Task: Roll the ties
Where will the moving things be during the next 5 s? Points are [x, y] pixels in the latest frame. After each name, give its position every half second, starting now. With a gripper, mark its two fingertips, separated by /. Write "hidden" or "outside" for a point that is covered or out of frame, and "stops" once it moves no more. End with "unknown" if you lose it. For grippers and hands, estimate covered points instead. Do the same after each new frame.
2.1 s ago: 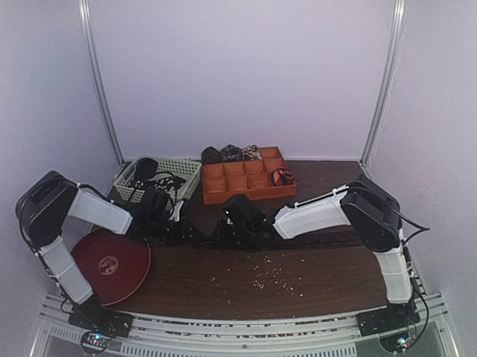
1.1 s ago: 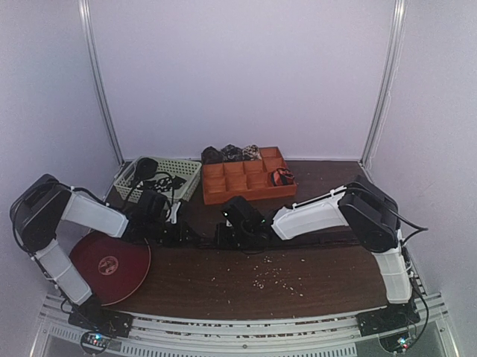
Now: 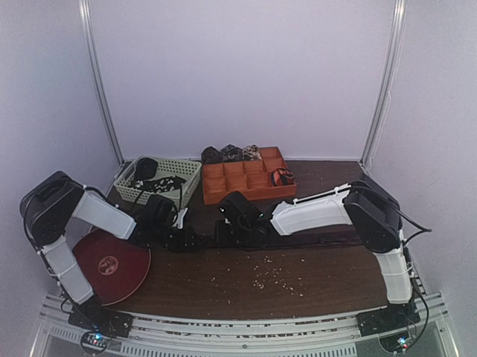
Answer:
dark red patterned tie: [291, 239] [291, 239] [291, 239] [291, 239] [293, 239] [295, 239] [296, 239] [297, 239] stops
robot's left gripper: [205, 245]/[205, 245] [194, 239]/[197, 239] [192, 240]/[193, 240] [199, 243]/[199, 243] [203, 242]/[203, 242] [207, 239]/[208, 239] [207, 241]/[208, 241] [207, 240]/[209, 239] [209, 238]/[210, 237] [215, 234]/[217, 234] [213, 235]/[215, 235]
robot's right gripper: [218, 235]/[219, 236] [219, 238]/[219, 238] [218, 238]/[219, 238] [218, 238]/[219, 238] [217, 238]/[217, 239] [216, 239]/[216, 239] [215, 239]/[215, 239] [220, 239]/[220, 239] [231, 238]/[232, 238] [234, 232]/[236, 232] [221, 235]/[221, 235]

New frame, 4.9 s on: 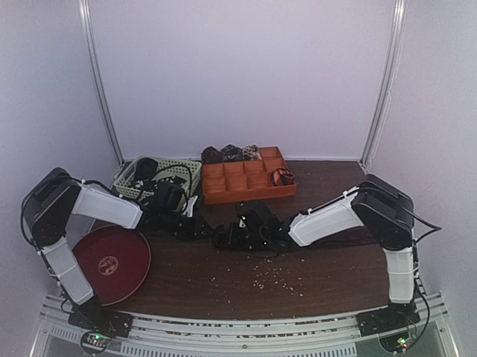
robot's left gripper: [214, 234]/[215, 234] [213, 237]/[214, 236] [215, 237]/[217, 237] [219, 238]/[221, 238] [219, 239]/[222, 239] [218, 238]/[220, 238] [220, 241]/[222, 241] [220, 241]/[222, 241] [218, 241]/[222, 240] [220, 247]/[221, 247] [207, 242]/[209, 242]
robot's right gripper: [224, 237]/[225, 237] [222, 239]/[222, 239] [233, 238]/[235, 238] [238, 229]/[244, 231] [236, 237]/[240, 239] [234, 235]/[236, 235] [234, 235]/[238, 235] [233, 234]/[240, 235] [235, 240]/[238, 241] stops

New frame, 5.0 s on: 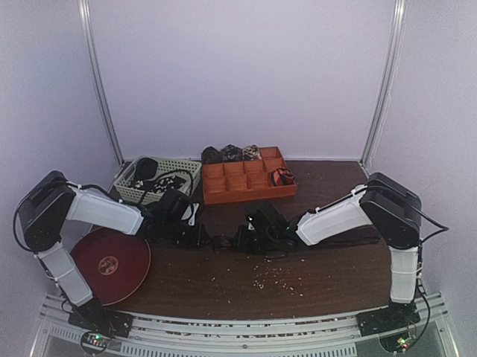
dark red patterned tie: [301, 239] [301, 239] [302, 239] [305, 239] [308, 238] [311, 238] [313, 238] [314, 238] [311, 238] [301, 241] [300, 242]
robot's left gripper: [209, 242]/[212, 242] [213, 242]/[213, 242] [222, 245]/[222, 245] [224, 241]/[225, 241] [232, 238]/[232, 238] [235, 237]/[236, 237] [242, 237]/[243, 237] [245, 238]/[246, 238] [237, 235]/[238, 235] [215, 248]/[217, 248] [223, 252]/[224, 252]
robot's right gripper: [233, 242]/[235, 243] [233, 242]/[235, 242] [234, 241]/[237, 242] [237, 239]/[239, 240] [241, 238]/[242, 238] [250, 237]/[253, 238] [262, 231]/[268, 233] [256, 225]/[265, 228] [254, 234]/[258, 235] [241, 240]/[246, 242] [245, 242]/[248, 243]

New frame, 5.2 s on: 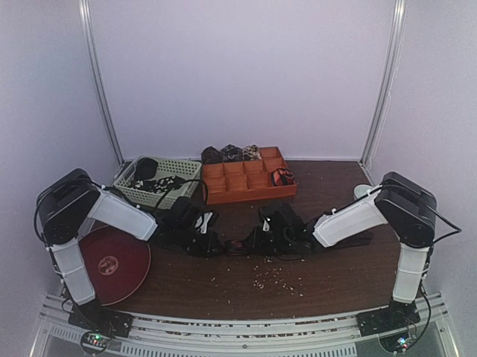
robot's left gripper: [225, 252]/[226, 252] [227, 252]/[227, 252] [231, 251]/[231, 250] [238, 246]/[238, 246] [244, 244]/[245, 244] [242, 245]/[243, 245] [238, 251]/[239, 251] [240, 249]/[242, 249] [243, 245]/[245, 245] [249, 243]/[251, 243] [256, 245]/[258, 245]
robot's right gripper: [245, 242]/[248, 243] [245, 242]/[251, 244] [248, 243]/[252, 244] [251, 242]/[252, 243] [254, 242]/[256, 242] [254, 242]/[256, 243] [249, 244]/[250, 244] [251, 243]/[252, 243] [257, 241]/[258, 241] [269, 239]/[272, 240] [268, 226]/[277, 229]

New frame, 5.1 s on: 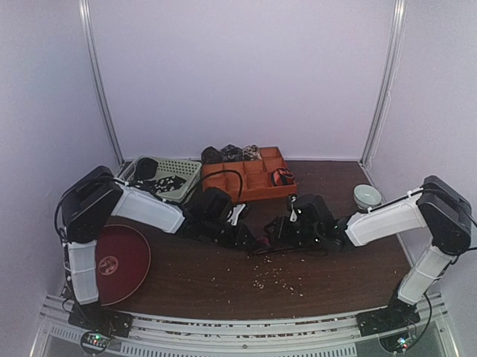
dark red patterned tie: [309, 243] [307, 245] [298, 248] [297, 248] [297, 248] [296, 249] [295, 250] [294, 251] [298, 251] [302, 251] [304, 251]
robot's left gripper: [257, 245]/[258, 246] [251, 243]/[253, 243] [224, 253]/[225, 254] [245, 247]/[246, 247] [246, 252]/[247, 252] [237, 247]/[238, 248] [225, 257]/[225, 257] [234, 262]/[234, 262] [243, 251]/[243, 251] [249, 253]/[250, 253] [253, 253]/[254, 253]
robot's right gripper: [267, 227]/[276, 230] [266, 239]/[271, 241] [255, 245]/[259, 246] [255, 244]/[259, 245] [257, 240]/[263, 242] [252, 247]/[256, 248] [251, 249]/[255, 250] [255, 250]/[258, 251] [258, 249]/[260, 250] [263, 250]/[266, 250] [276, 245]/[280, 246]

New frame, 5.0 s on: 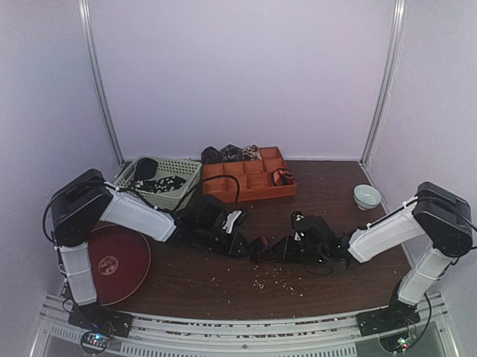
dark red patterned tie: [304, 251] [306, 251] [303, 251] [292, 256] stops
robot's left gripper: [253, 253]/[254, 253] [263, 252]/[264, 252] [247, 249]/[248, 249] [233, 264]/[233, 264] [239, 266]/[239, 266] [237, 269]/[237, 269] [245, 267]/[245, 267] [250, 264]/[250, 264] [243, 271]/[243, 271] [243, 270]/[243, 270] [251, 262]/[251, 262]
robot's right gripper: [276, 245]/[280, 246] [274, 236]/[283, 239] [270, 247]/[275, 248] [257, 253]/[261, 254] [259, 253]/[264, 255] [262, 254]/[266, 255] [265, 252]/[270, 253] [268, 252]/[272, 254] [261, 254]/[266, 257] [265, 253]/[269, 254] [266, 255]/[269, 256]

